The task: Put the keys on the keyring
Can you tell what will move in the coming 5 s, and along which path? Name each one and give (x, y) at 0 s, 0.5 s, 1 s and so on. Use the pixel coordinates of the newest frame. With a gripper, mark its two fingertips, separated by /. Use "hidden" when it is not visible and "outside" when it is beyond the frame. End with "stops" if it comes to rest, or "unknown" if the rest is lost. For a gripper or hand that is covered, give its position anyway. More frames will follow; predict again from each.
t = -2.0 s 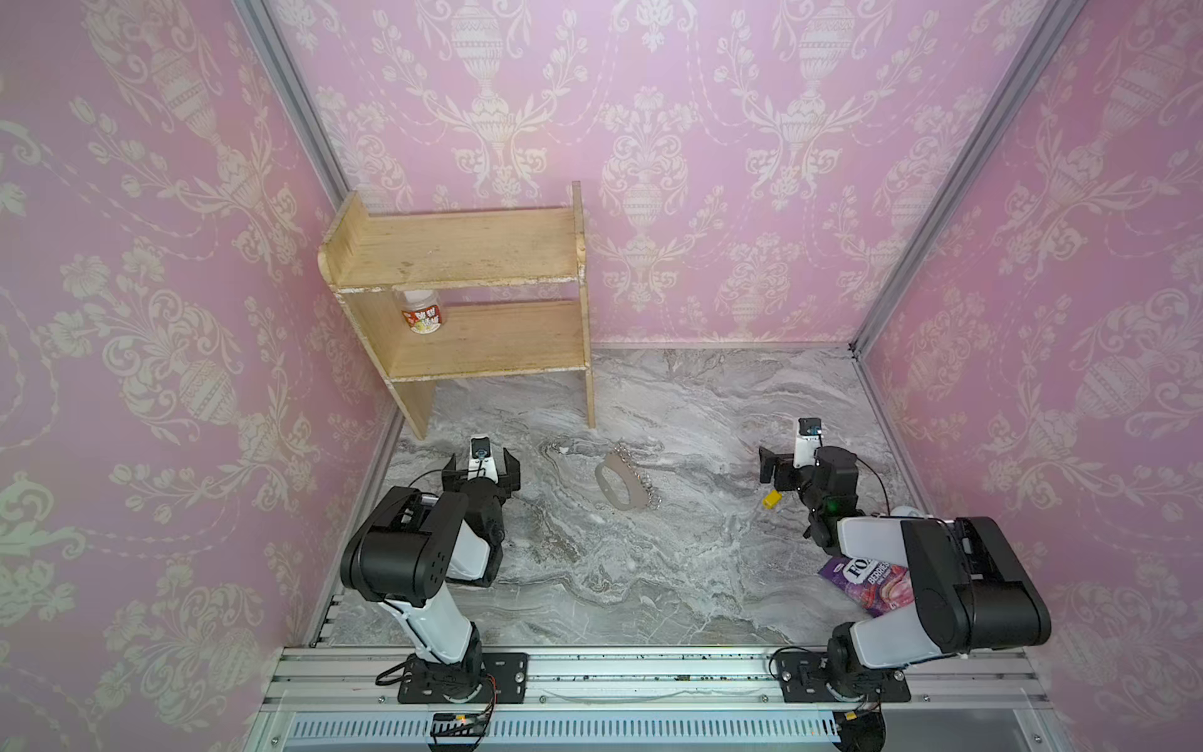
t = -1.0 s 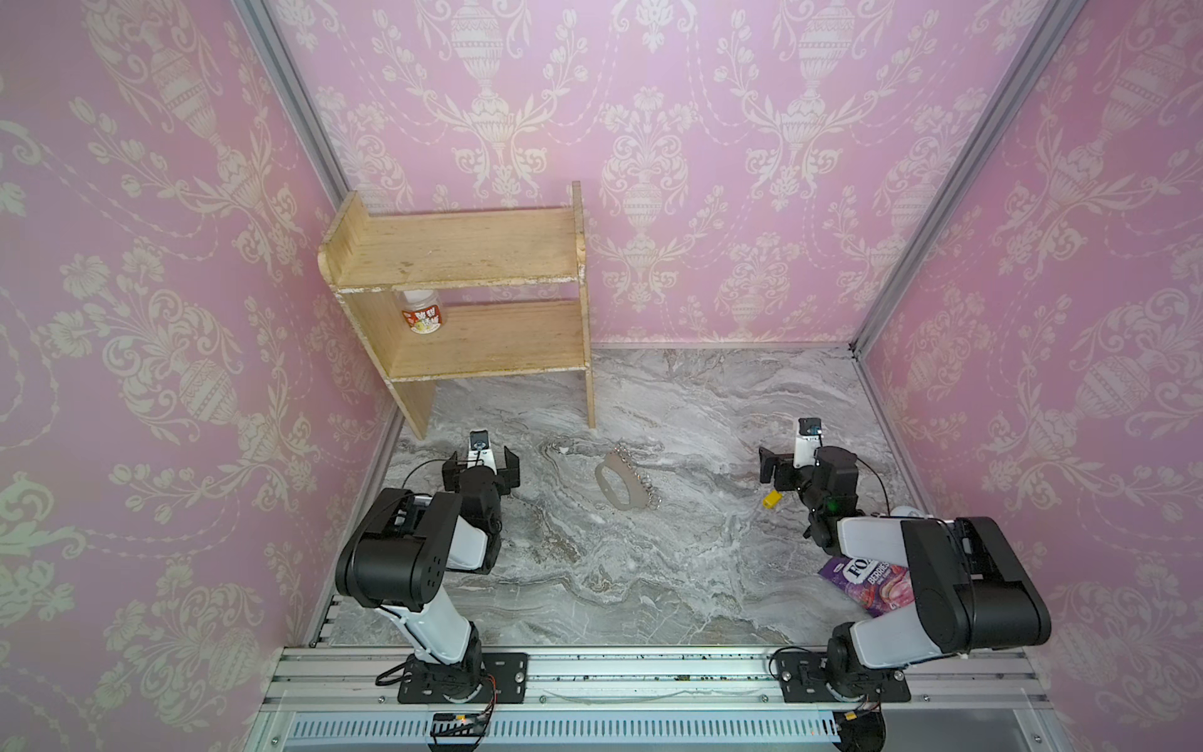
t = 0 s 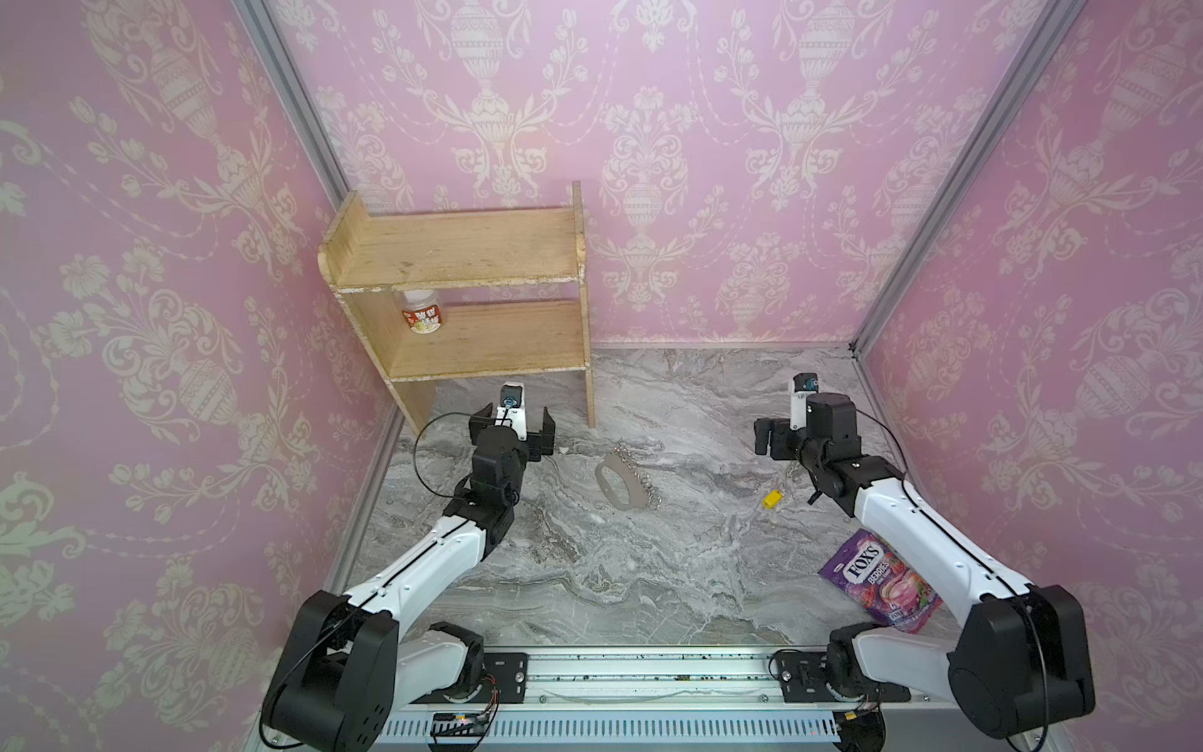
metal keyring holder with rings: (626, 481) (626, 482) (628, 482) (629, 484) (619, 498) (604, 528) (601, 538) stops
robot's left gripper: (493, 407)/(544, 411) (560, 461)/(599, 465) (574, 479)/(612, 481) (577, 481)/(614, 484) (564, 508)/(602, 510) (558, 546)/(598, 547) (583, 530)/(617, 535) (602, 557)/(620, 565) (612, 553)/(623, 559) stops
robot's right gripper: (757, 424)/(805, 423) (761, 445)/(810, 449) (759, 443)/(808, 447) (759, 443)/(808, 446) (763, 440)/(813, 443) (751, 445)/(799, 447) (711, 482)/(753, 480) stops

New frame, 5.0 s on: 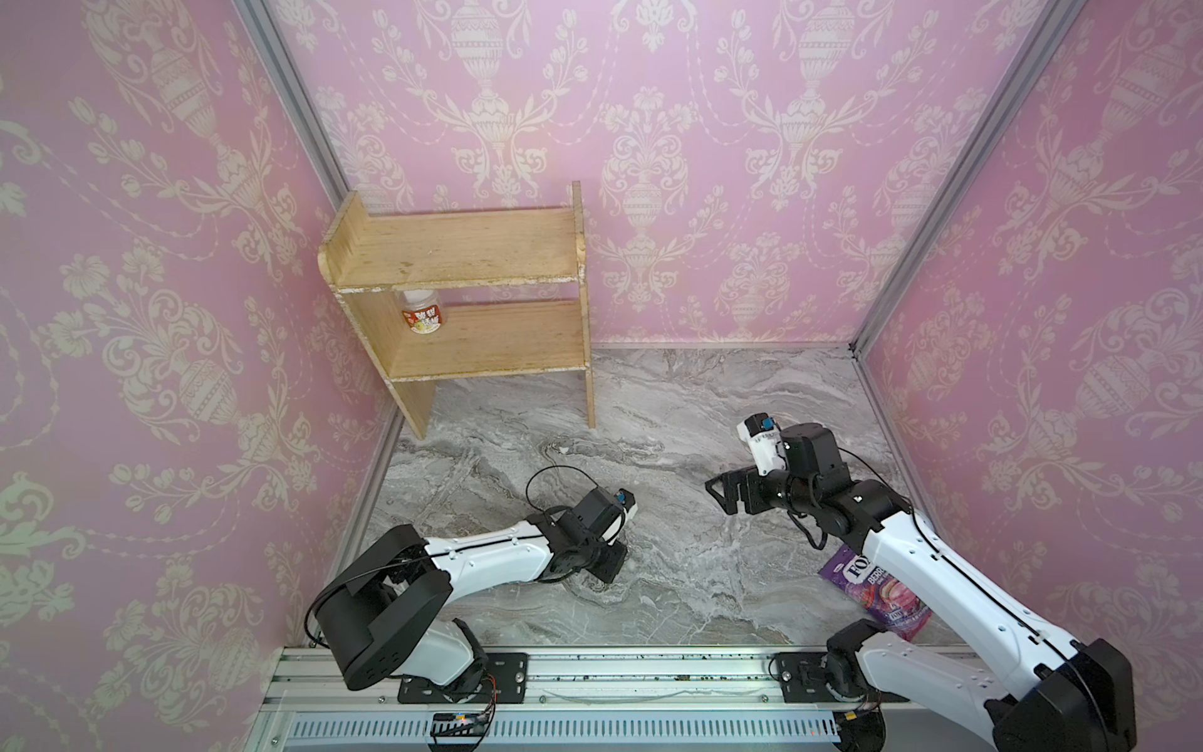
metal keyring holder with rings: (600, 540) (600, 540) hidden hidden (628, 523) (637, 511) (654, 513) (676, 517) (667, 517) (657, 512) (687, 532)
robot's left gripper: (616, 556)/(622, 560) (614, 552)/(624, 559) (620, 553)/(623, 555) (621, 545)/(621, 545) (630, 515)/(630, 515) (652, 488)/(652, 488) (660, 487)/(660, 488) (664, 490)/(664, 490) (664, 490)/(664, 491) (663, 487)/(668, 497) (661, 477)/(677, 520)
robot's right gripper: (707, 485)/(746, 474) (707, 485)/(746, 474) (707, 485)/(746, 474) (703, 489)/(740, 477) (679, 509)/(702, 489) (678, 510)/(685, 489) (676, 499)/(680, 483) (671, 497)/(674, 486) (677, 492)/(677, 489) (677, 494)/(677, 493) (684, 498)/(684, 497)

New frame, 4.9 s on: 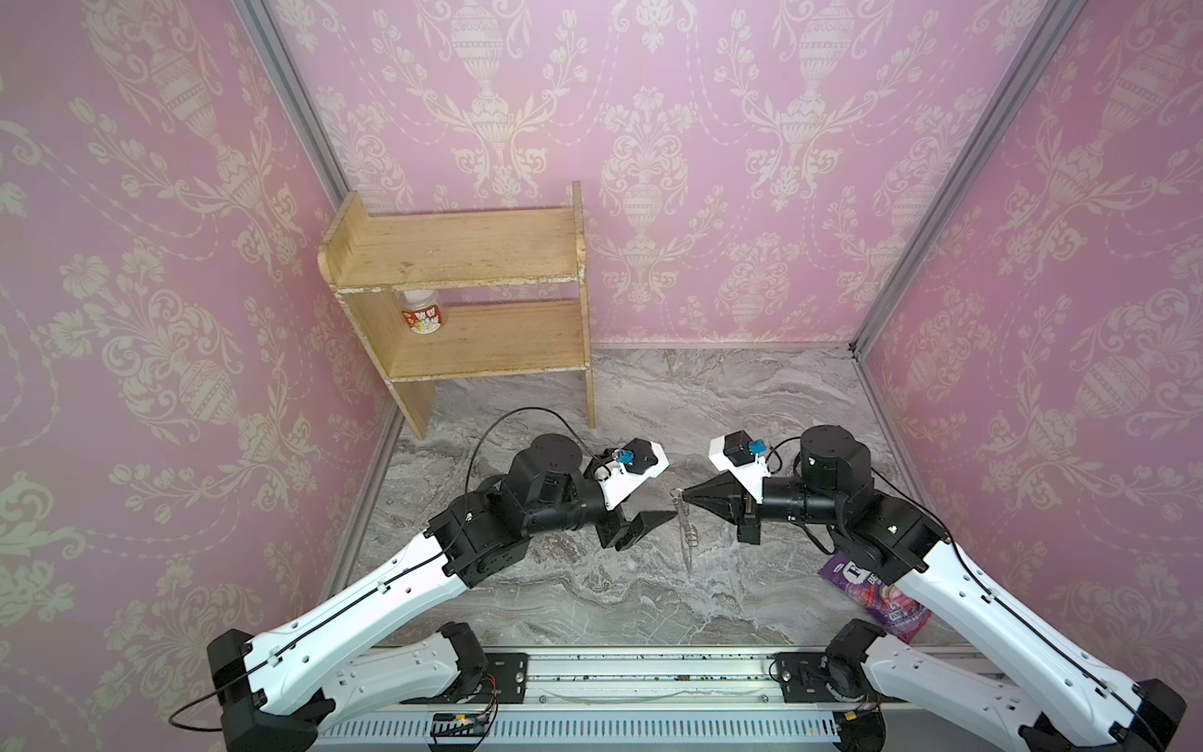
metal keyring holder with rings: (686, 532) (692, 533) (681, 532) (676, 530) (670, 529) (668, 516) (654, 508) stops
key with yellow tag: hidden hidden hidden hidden hidden (773, 496) (772, 496) (769, 498) (767, 497) (742, 494) (741, 487)
robot's left gripper: (656, 472)/(675, 515) (680, 491)/(687, 519) (689, 495)/(691, 504) (690, 494)/(690, 495) (678, 493)/(678, 494) (666, 484)/(666, 485) (663, 482)/(664, 483) stops
robot's right gripper: (683, 496)/(683, 495) (691, 496)/(691, 495) (695, 497)/(695, 496) (696, 496)/(697, 487) (704, 487)/(719, 450) (702, 467)/(725, 442) (742, 470)/(779, 478) (753, 485)/(792, 503) (738, 470)/(774, 487) (719, 483)/(756, 497) (733, 489)/(766, 498)

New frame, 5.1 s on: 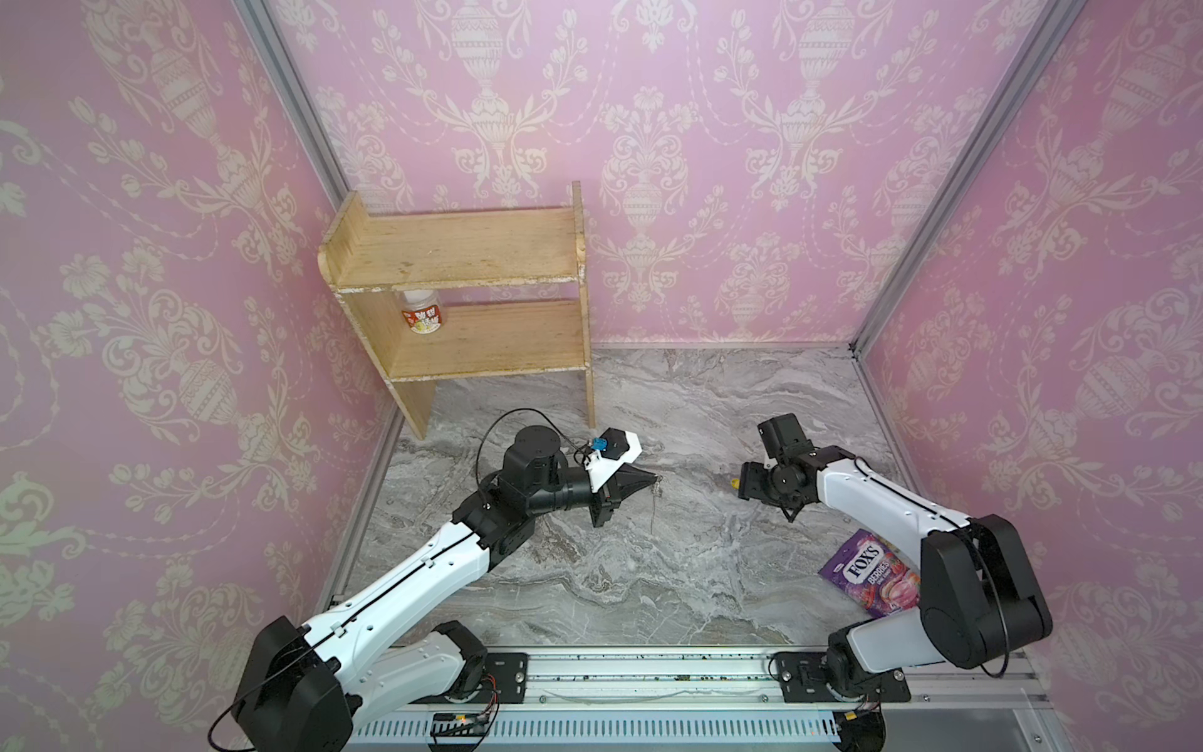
key with yellow tag: (741, 485) (744, 487) hidden (746, 494) (746, 496) (746, 496) (746, 496) (746, 496) (743, 490) (738, 482) (707, 475)
robot's right gripper: (741, 488)/(773, 496) (723, 473)/(758, 481) (699, 492)/(732, 495) (725, 479)/(752, 482) (755, 491)/(768, 493) (750, 482)/(760, 484) (750, 482)/(757, 484) (752, 483)/(756, 484) (753, 484)/(755, 484) (745, 482)/(746, 482) (703, 460)/(704, 460)

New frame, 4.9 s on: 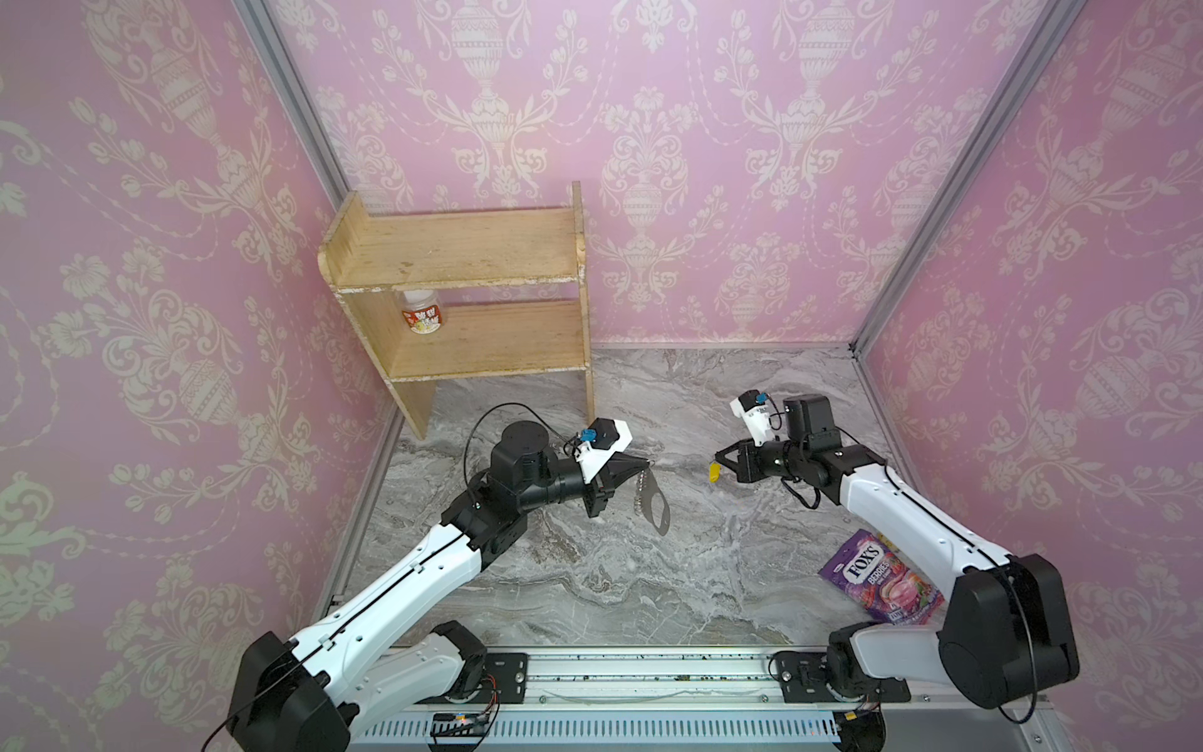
metal keyring holder with rings: (652, 500) (633, 509) (632, 513) (625, 520) (620, 524) stops
key with yellow tag: (714, 468) (688, 493) (673, 519) (662, 548) stops
robot's left gripper: (647, 464)/(647, 464) (630, 470)/(630, 471) (630, 480)/(630, 481) (623, 488)/(623, 488) (617, 492)/(617, 493) stops
robot's right gripper: (716, 457)/(717, 457) (687, 485)/(687, 484) (671, 511)/(671, 510) (648, 542)/(648, 541) (660, 544)/(661, 544) (661, 543)/(669, 538) (659, 539)/(673, 531) (658, 548)/(671, 542) (656, 549)/(666, 544) stops

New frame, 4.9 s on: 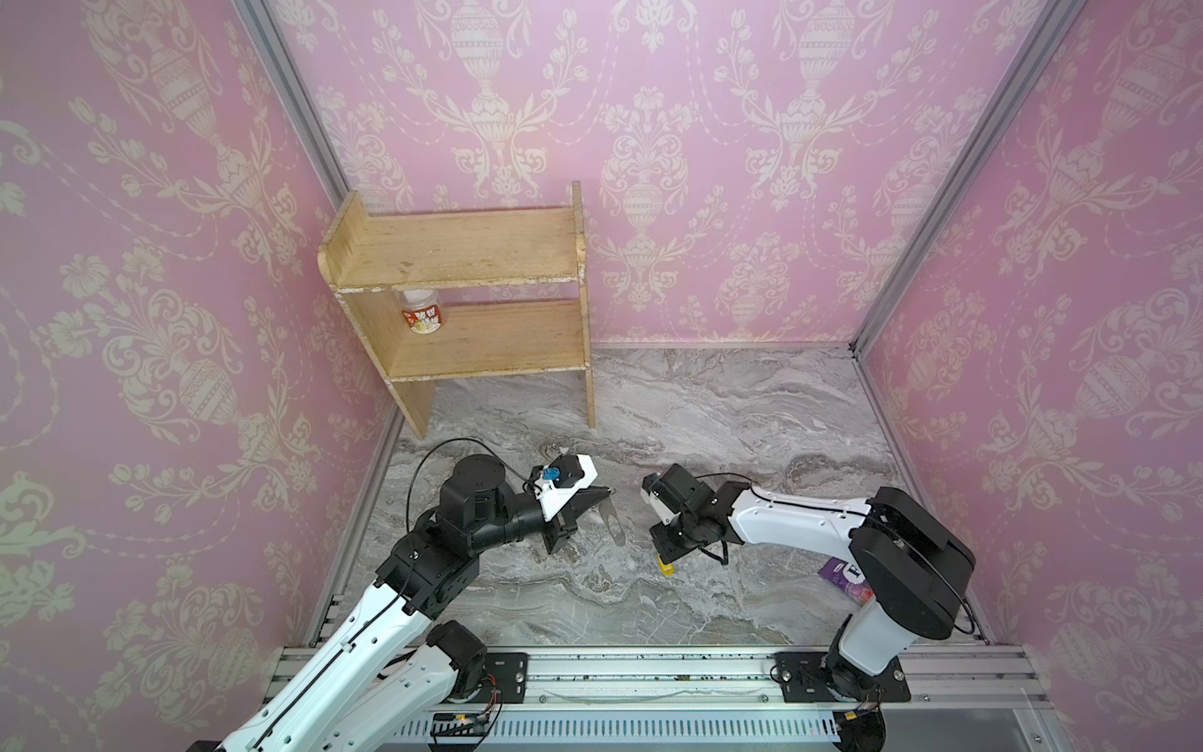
metal keyring holder with rings: (611, 521) (615, 525) (630, 517) (650, 519) (674, 530) (687, 529) (689, 522) (687, 515) stops
key with yellow tag: (665, 564) (675, 513) (679, 517) (689, 514) (704, 505) (712, 502) (713, 499) (709, 488) stops
robot's left gripper: (608, 493)/(608, 493) (611, 492)/(611, 493) (627, 487)/(628, 488) (654, 486)/(654, 486) (678, 497)/(678, 498) (690, 489)/(690, 490) (696, 481)/(696, 482) (696, 481)/(696, 482) (693, 472)/(693, 473) stops
robot's right gripper: (659, 546)/(660, 546) (674, 509)/(674, 508) (683, 511)/(683, 510) (697, 495)/(697, 493) (713, 488)/(713, 486) (714, 498)/(714, 496) (716, 493)/(716, 491) (712, 482)/(712, 480) (713, 477)/(713, 476) stops

